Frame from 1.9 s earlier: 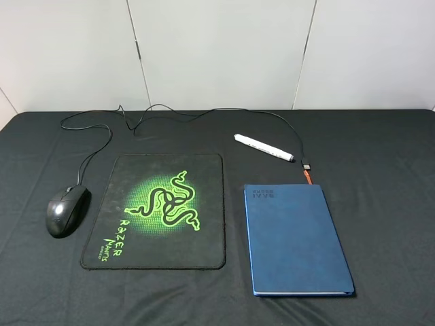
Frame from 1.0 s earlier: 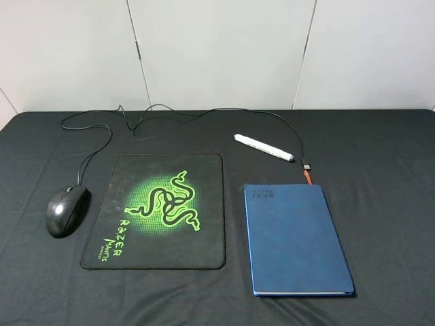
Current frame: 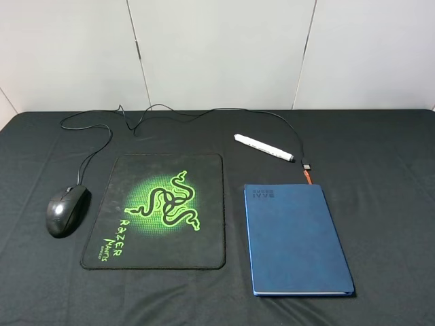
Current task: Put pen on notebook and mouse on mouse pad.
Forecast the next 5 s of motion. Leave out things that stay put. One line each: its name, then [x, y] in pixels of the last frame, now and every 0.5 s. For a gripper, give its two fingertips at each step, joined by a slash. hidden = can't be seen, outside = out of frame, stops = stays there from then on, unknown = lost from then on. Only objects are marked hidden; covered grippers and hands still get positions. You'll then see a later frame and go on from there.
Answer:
black wired mouse: [67, 211] [67, 211] [67, 211] [67, 211] [67, 211] [67, 211] [67, 211] [66, 211] [63, 209] [59, 206] [50, 191]
left gripper: outside outside [0, 193]/[19, 194] [3, 206]/[51, 205] [17, 207]/[67, 205] [32, 209]/[83, 206] [41, 212]/[88, 207] [44, 213]/[84, 209] [42, 212]/[81, 208] [40, 209]/[79, 205] [29, 194]/[71, 191]

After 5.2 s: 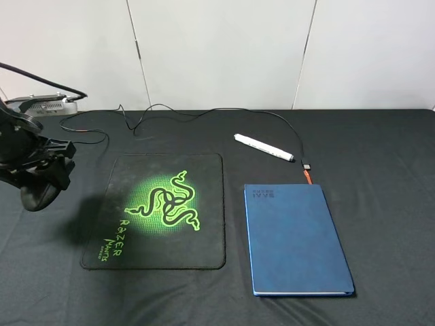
black wired mouse: [46, 184] [86, 183] [122, 194] [138, 201] [146, 195] [149, 199] [152, 204] stops
left gripper: [24, 187]/[67, 185] [66, 183]/[107, 185] [105, 192]/[141, 196] [121, 199]/[155, 204] [130, 194]/[162, 198] [127, 193]/[166, 199] [123, 192]/[171, 201] [120, 183]/[170, 191] [93, 165]/[149, 173] [52, 146]/[116, 154] [0, 162]/[44, 170]

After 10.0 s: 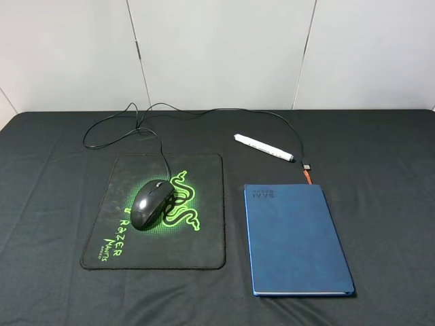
right gripper: outside outside outside outside [405, 102]/[434, 92] [337, 111]/[365, 100] [270, 119]/[295, 109] [240, 128]/[260, 118] [238, 142]/[256, 129] [249, 156]/[266, 141] [254, 157]/[270, 142]

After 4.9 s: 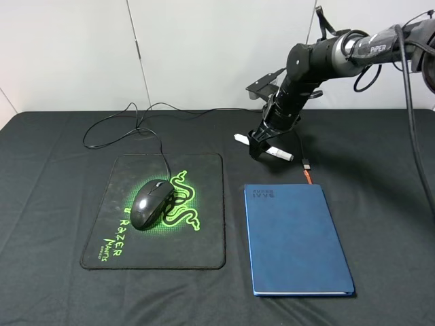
white marker pen: [264, 148] [264, 148] [266, 148] [272, 138] [286, 115] [308, 75] [331, 95] [348, 168] [325, 202] [304, 234] [302, 234]
right gripper: [254, 158]/[271, 141] [257, 155]/[267, 144] [260, 152]/[267, 144] [266, 141]/[272, 134] [280, 118]/[286, 112] [299, 77]/[308, 71] [321, 97]/[331, 90] [338, 168]/[349, 162] [317, 201]/[328, 196] [296, 233]/[308, 229] [293, 233]/[307, 229]

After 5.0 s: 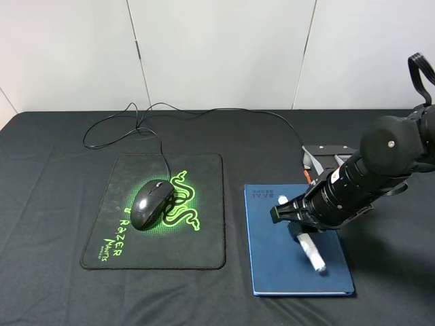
right gripper: [293, 233]/[307, 229] [274, 233]/[325, 226] [279, 215]/[333, 204] [320, 178]/[370, 163] [415, 158]/[434, 146] outside outside outside outside outside outside

